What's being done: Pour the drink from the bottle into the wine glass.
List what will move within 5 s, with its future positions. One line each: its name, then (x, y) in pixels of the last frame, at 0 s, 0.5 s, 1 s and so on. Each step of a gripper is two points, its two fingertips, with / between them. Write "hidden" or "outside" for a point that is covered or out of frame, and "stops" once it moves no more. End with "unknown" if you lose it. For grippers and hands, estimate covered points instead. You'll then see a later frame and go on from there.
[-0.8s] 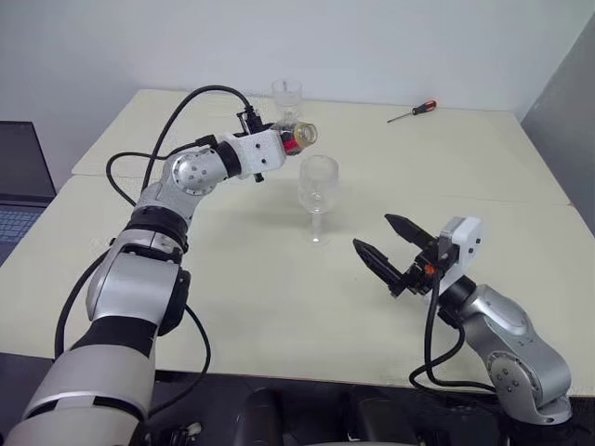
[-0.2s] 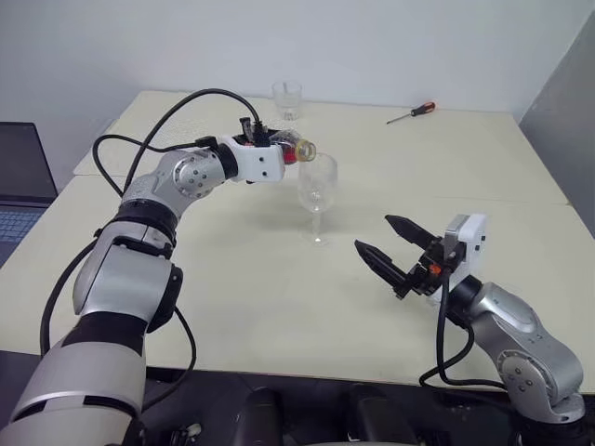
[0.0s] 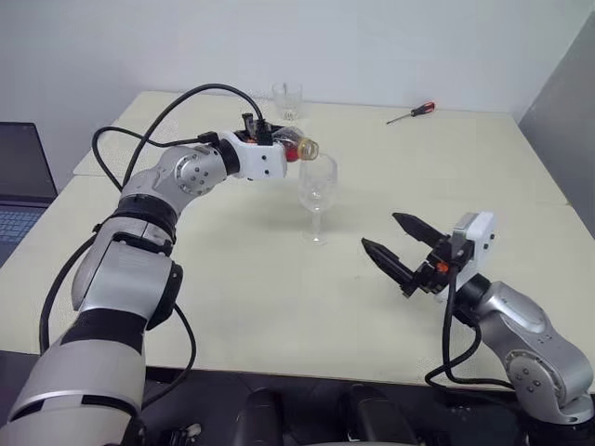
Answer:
plastic drink bottle with red label: (271, 142) (271, 139) (270, 136) (268, 132) (267, 130) (267, 128) (268, 128) (269, 129) (271, 130) (268, 127) (240, 136)
left gripper: (278, 126)/(271, 158) (280, 123)/(272, 155) (280, 119)/(271, 152) (278, 115)/(268, 148) (277, 113)/(267, 146) (278, 111)/(268, 144) (280, 110)/(269, 144) (281, 112)/(270, 145) (283, 112)/(272, 146) (273, 109)/(270, 142) (230, 122)/(251, 143)
right gripper: (362, 239)/(392, 214) (370, 237)/(402, 213) (377, 235)/(410, 212) (379, 231)/(413, 209) (370, 231)/(403, 204) (360, 233)/(392, 203) (358, 234)/(391, 203) (359, 236)/(392, 205) (360, 238)/(393, 205) (356, 236)/(390, 202) (338, 224)/(369, 185)

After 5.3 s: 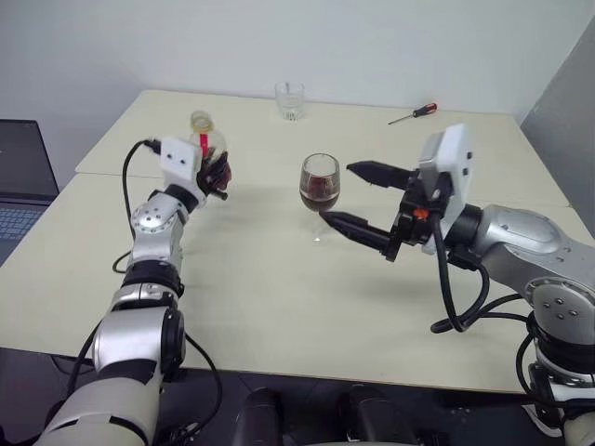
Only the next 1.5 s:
plastic drink bottle with red label: (209, 155) (199, 170) (202, 184) (205, 198)
left gripper: (191, 149)/(228, 153) (182, 171)/(219, 171) (184, 185)/(222, 187) (187, 200)/(225, 203)

